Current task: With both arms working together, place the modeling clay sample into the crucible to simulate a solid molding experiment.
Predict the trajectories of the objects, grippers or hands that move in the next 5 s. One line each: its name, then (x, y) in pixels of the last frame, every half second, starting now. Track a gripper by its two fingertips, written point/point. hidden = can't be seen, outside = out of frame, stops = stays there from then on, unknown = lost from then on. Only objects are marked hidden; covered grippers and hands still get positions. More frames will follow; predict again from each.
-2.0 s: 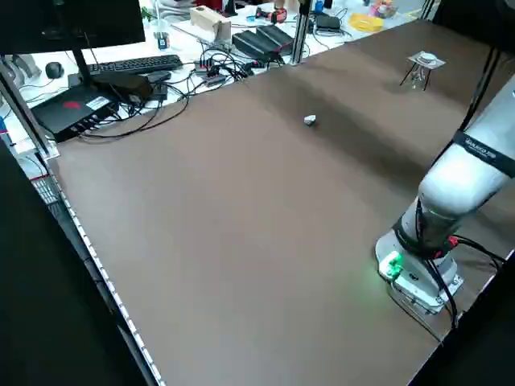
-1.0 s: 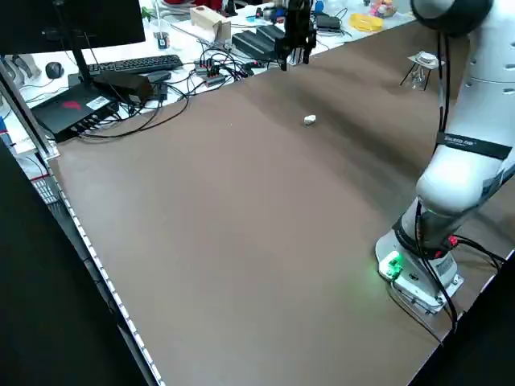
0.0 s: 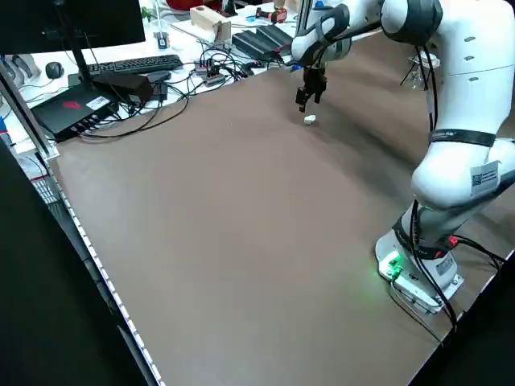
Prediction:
white modeling clay lump: (310, 120) (310, 120) (310, 120) (310, 120) (310, 120) (311, 120) (311, 120) (312, 109) (324, 93) (341, 75) (356, 62)
small white crucible dish: (427, 57) (427, 57) (427, 57) (427, 57) (426, 56) (425, 55) (423, 54) (405, 54) (394, 60) (387, 68) (381, 76)
left gripper: (303, 112)/(317, 103) (302, 119)/(317, 110) (302, 125)/(316, 117) (302, 125)/(315, 117) (304, 124)/(314, 117) (306, 124)/(314, 118) (308, 124)/(313, 119) (308, 113)/(314, 109) (320, 98)/(325, 93) (337, 81)/(341, 75) (353, 69)/(356, 62)
right gripper: (432, 47)/(438, 49) (431, 52)/(436, 54) (431, 55)/(435, 58) (431, 55)/(434, 57) (431, 55)/(433, 56) (429, 53)/(431, 55) (427, 52)/(430, 53) (409, 52)/(412, 54) (398, 58)/(401, 60) (391, 67)/(394, 70) (385, 75)/(388, 77)

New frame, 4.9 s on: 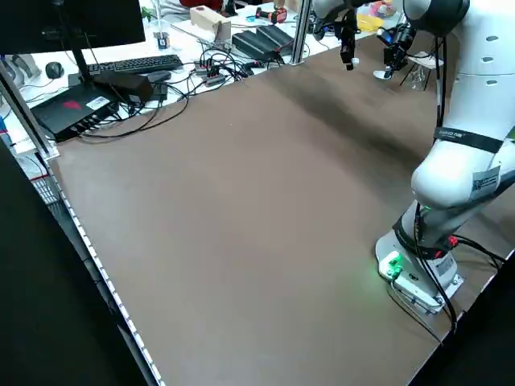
white modeling clay lump: (353, 62) (364, 61) (373, 62) (376, 72) (375, 71) (375, 71) (375, 70) (374, 70) (381, 68) (390, 63) (407, 45)
small white crucible dish: (381, 75) (378, 78) (376, 81) (374, 76) (374, 75) (374, 75) (373, 74) (373, 73) (379, 72) (390, 66) (406, 47)
left gripper: (350, 69)/(353, 62) (361, 68)/(364, 61) (371, 68)/(374, 61) (374, 75)/(378, 70) (372, 75)/(377, 69) (370, 74)/(376, 68) (368, 72)/(372, 64) (365, 70)/(368, 61) (341, 63)/(348, 52) (313, 54)/(326, 43) (295, 45)/(317, 39)
right gripper: (386, 74)/(389, 76) (383, 78)/(386, 80) (380, 81)/(383, 83) (379, 76)/(381, 77) (379, 75)/(381, 77) (378, 75)/(381, 76) (378, 74)/(381, 76) (378, 73)/(381, 75) (385, 70)/(387, 72) (395, 63)/(398, 65) (411, 42)/(414, 44)

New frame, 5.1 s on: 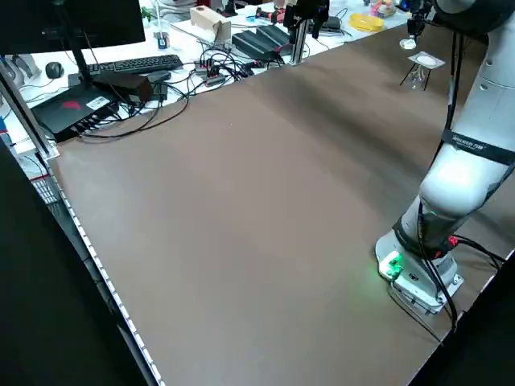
white modeling clay lump: (409, 43) (419, 42) (424, 47) (426, 50) stops
small white crucible dish: (408, 44) (417, 44) (423, 48) (425, 52) stops
left gripper: (292, 43)/(315, 39) (298, 15)/(319, 14) outside outside (301, 9)/(331, 6) (302, 7)/(333, 4) (303, 10)/(334, 7) (305, 14)/(334, 10) (306, 19)/(334, 14) (304, 19)/(332, 14) (302, 19)/(329, 14)
right gripper: (413, 39)/(416, 41) (421, 38)/(424, 40) (425, 43)/(429, 44) (426, 46)/(430, 48) (426, 49)/(430, 50) (426, 49)/(430, 50) (427, 42)/(432, 43) (429, 34)/(434, 35) (430, 26)/(437, 26) outside outside

